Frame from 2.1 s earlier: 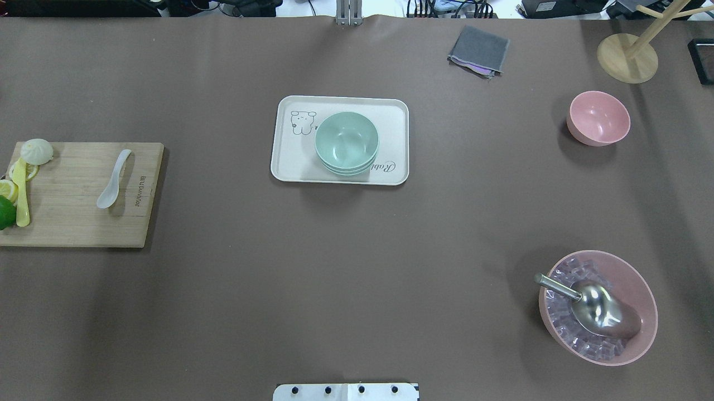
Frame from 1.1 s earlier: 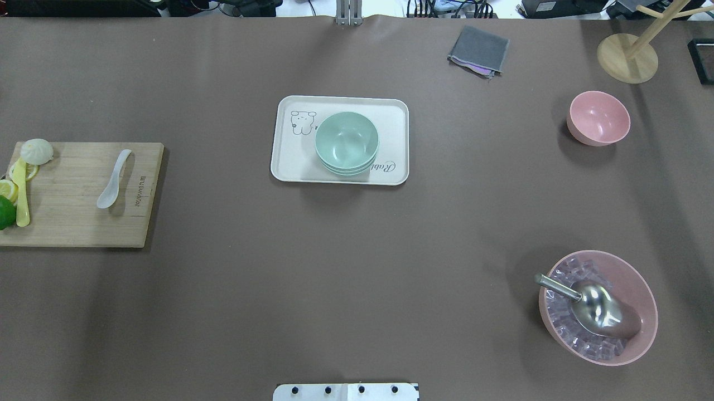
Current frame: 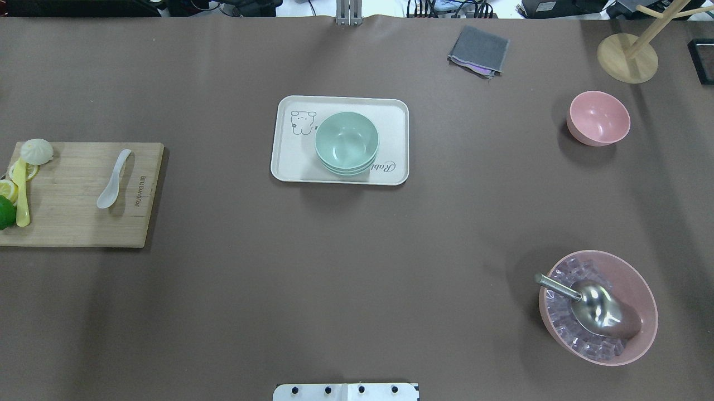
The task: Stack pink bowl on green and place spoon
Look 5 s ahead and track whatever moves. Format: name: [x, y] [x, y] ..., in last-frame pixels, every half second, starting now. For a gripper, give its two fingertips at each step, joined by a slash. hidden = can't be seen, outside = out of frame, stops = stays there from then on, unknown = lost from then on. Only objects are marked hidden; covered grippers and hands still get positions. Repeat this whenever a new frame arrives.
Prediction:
robot's left gripper: outside outside outside outside outside outside [18, 101]/[60, 106] [74, 131]/[116, 137] [93, 142]/[132, 148] [99, 139]/[137, 145] [101, 138]/[138, 144]
robot's right gripper: outside outside outside outside outside outside outside outside outside [676, 118]/[713, 118] [637, 125]/[675, 124]

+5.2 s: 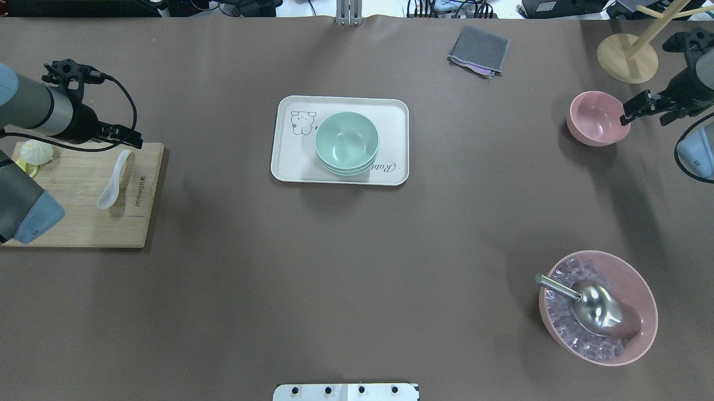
small pink bowl: [598, 118] [598, 118] [601, 112] [604, 104] [606, 97] [603, 91] [600, 86] [600, 85] [600, 80] [585, 66] [504, 79]
white ceramic spoon: [113, 182] [113, 182] [113, 182] [113, 182] [113, 182] [113, 182] [113, 182] [113, 182] [111, 181] [107, 174] [118, 149]
robot's left gripper: [102, 137]/[139, 143] [102, 136]/[140, 142] [104, 136]/[141, 142] [103, 136]/[140, 143] [103, 145]/[139, 152] [107, 161]/[136, 166] [112, 164]/[132, 168] [109, 168]/[127, 171] [118, 169]/[124, 170] [109, 160]/[115, 161] [124, 107]/[131, 106]
robot's right gripper: [623, 123]/[660, 122] [612, 129]/[646, 128] [621, 135]/[626, 135] [630, 121]/[633, 121] [629, 104]/[631, 105] [623, 95]/[625, 95] [622, 93]/[623, 93] [622, 92]/[623, 93] [622, 91]/[623, 91] [614, 68]/[616, 69] [510, 63]/[511, 64]

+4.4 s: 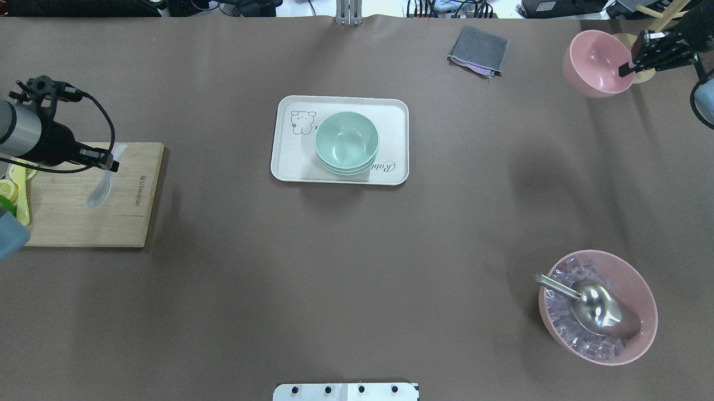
small pink bowl: [598, 63] [517, 77] [435, 90] [354, 103] [348, 116] [346, 128] [346, 131] [346, 135] stops
white ceramic spoon: [105, 178] [116, 153] [128, 128] [139, 102] [139, 102] [138, 102] [139, 102] [142, 102] [190, 106] [272, 114] [323, 121]
robot's left gripper: [111, 165]/[117, 166] [121, 112]/[128, 112] [134, 91]/[141, 89] [137, 88]/[144, 86] [137, 88]/[144, 86] [136, 89]/[143, 88] [136, 90]/[142, 88] [135, 91]/[142, 89] [170, 88]/[177, 85] [271, 102]/[277, 98] [313, 106]/[320, 102]
robot's right gripper: [619, 74]/[620, 75] [528, 61]/[530, 62] [425, 89]/[427, 90] [379, 119]/[381, 120] [372, 136]/[374, 137] [374, 141]/[375, 142] [372, 141]/[374, 142] [367, 136]/[386, 143] [386, 105]/[424, 121] [450, 90]/[487, 98] [494, 92]/[529, 93]

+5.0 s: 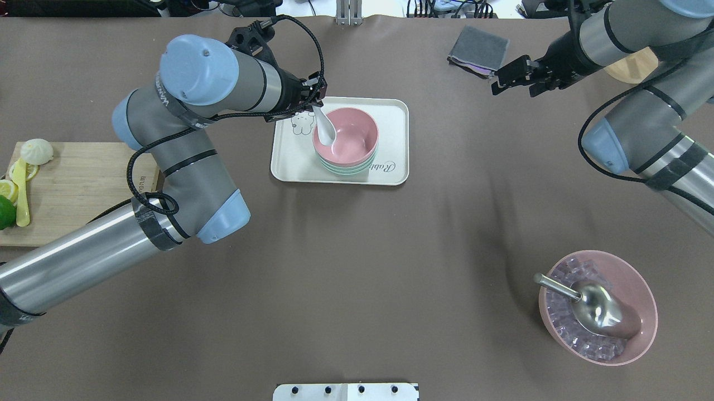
white ceramic spoon: [322, 120] [330, 125] [338, 130] stops
robot's left gripper: [312, 105]/[319, 102] [332, 118]/[338, 114] [324, 120]/[357, 102] [277, 109]/[313, 87] [151, 89]/[192, 81] outside/[14, 93] outside outside outside outside outside
robot's right gripper: [493, 92]/[528, 93] [502, 96]/[536, 96] [504, 98]/[538, 97] [534, 97]/[568, 92] [618, 89]/[654, 83] [692, 93]/outside outside outside outside outside outside

